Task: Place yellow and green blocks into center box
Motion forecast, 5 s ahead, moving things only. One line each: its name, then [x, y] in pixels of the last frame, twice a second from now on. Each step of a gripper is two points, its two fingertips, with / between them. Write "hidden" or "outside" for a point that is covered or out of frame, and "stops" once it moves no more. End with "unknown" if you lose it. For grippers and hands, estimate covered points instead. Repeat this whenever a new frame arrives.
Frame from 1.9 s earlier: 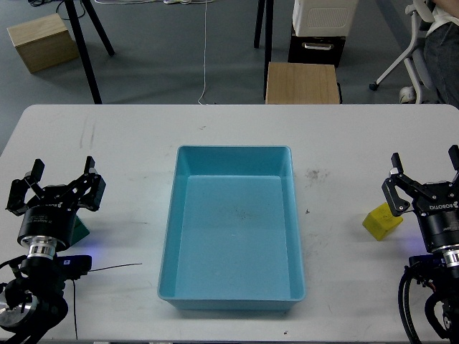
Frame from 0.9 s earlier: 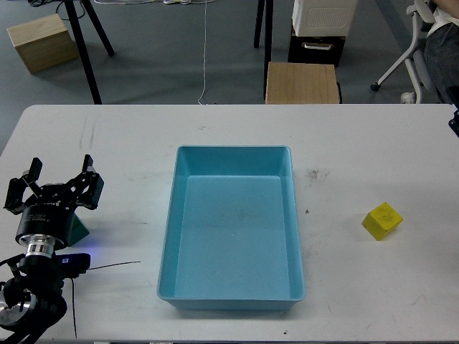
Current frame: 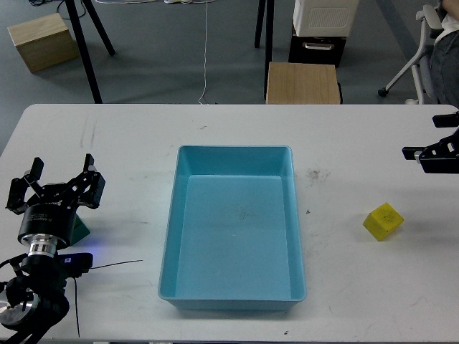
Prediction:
yellow block: [382, 221] [382, 221] [382, 221] [382, 221] [381, 218] [380, 215] [336, 162] [288, 144] [246, 198] [235, 218] [235, 228]
robot's left gripper: [45, 159]/[92, 157] [51, 162]/[97, 158] [52, 158]/[98, 154] [53, 159]/[98, 155] [51, 159]/[96, 156] [45, 160]/[91, 156] [45, 162]/[91, 157] [42, 161]/[88, 156] [35, 160]/[81, 154] [34, 159]/[80, 154] [31, 151]/[78, 146]
robot's right gripper: [403, 147]/[432, 118] [410, 203]/[434, 174] [384, 219]/[406, 193] [375, 230]/[396, 205] [369, 238]/[386, 216] [372, 230]/[377, 224] [364, 130]/[365, 129] [277, 139]/[277, 139] [238, 201]/[238, 200] [232, 237]/[232, 205] [233, 206]/[240, 168]

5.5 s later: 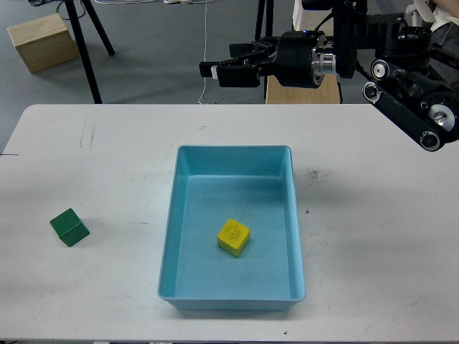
green block: [70, 227] [70, 227] [70, 227] [70, 227] [70, 227] [70, 227] [70, 227] [71, 228] [72, 229] [112, 214] [169, 191]
robot's left gripper: outside outside outside [23, 121]/outside [45, 177]/[12, 152] [57, 215]/[30, 186] [82, 224]/[57, 197] [86, 232]/[63, 208] [85, 231]/[71, 217] [85, 205]/[82, 202] [123, 132]/[120, 127]
robot's right gripper: [210, 80]/[236, 58] [226, 34]/[251, 33] outside outside/[455, 26] outside outside outside outside outside outside outside

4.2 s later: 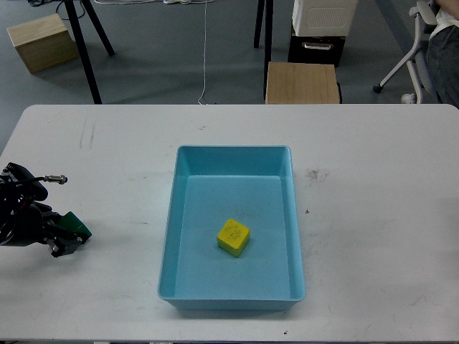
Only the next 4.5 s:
green block: [72, 229] [129, 207] [186, 185] [238, 208] [237, 218] [238, 219] [238, 224] stops
robot's left gripper: [82, 233]/[72, 222] [85, 171]/[82, 167] [163, 154]/[161, 148] [247, 206]/[246, 197] [245, 225]/[244, 214] [245, 230]/[242, 205] [245, 239]/[240, 200] [272, 187]/[256, 146] [158, 49]/[167, 74] [55, 90]/[103, 115]
robot's right gripper: outside outside outside outside outside outside outside outside outside outside/[443, 132]

